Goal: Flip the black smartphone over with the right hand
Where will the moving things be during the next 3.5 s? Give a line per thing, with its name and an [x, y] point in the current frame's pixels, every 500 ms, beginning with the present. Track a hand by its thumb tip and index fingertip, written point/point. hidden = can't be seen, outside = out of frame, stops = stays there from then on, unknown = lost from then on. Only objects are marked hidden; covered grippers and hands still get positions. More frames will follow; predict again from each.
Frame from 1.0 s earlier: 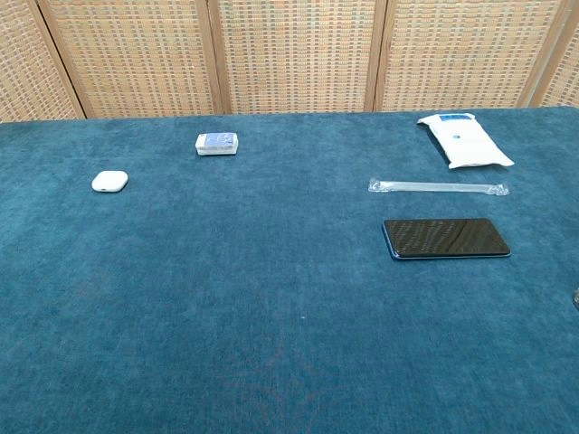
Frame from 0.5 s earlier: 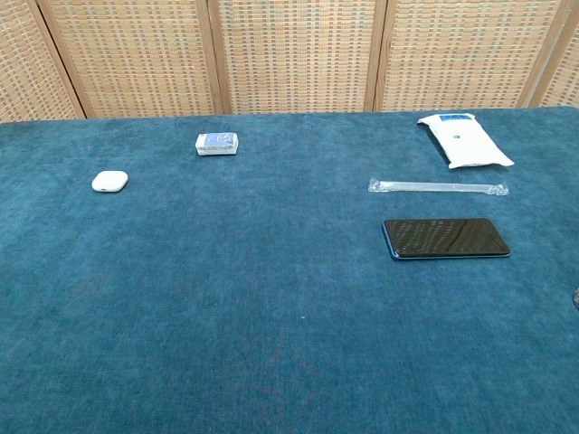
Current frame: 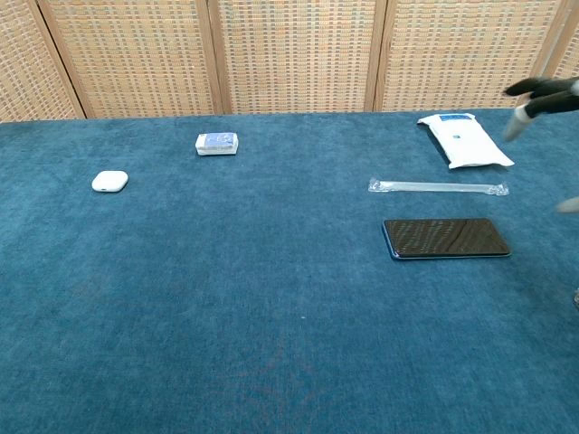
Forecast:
black smartphone with blue back: [446, 239] [446, 239] [446, 239] [446, 239] [432, 234] [398, 218] [392, 208] [432, 226]
five-fingered robot hand: [559, 208]/[507, 138] [441, 241]/[408, 185] [423, 257]/[395, 206] [416, 263]/[394, 217] [403, 258]/[383, 211] [377, 232]/[361, 179] [403, 203]/[388, 144] [496, 199]/[474, 134]

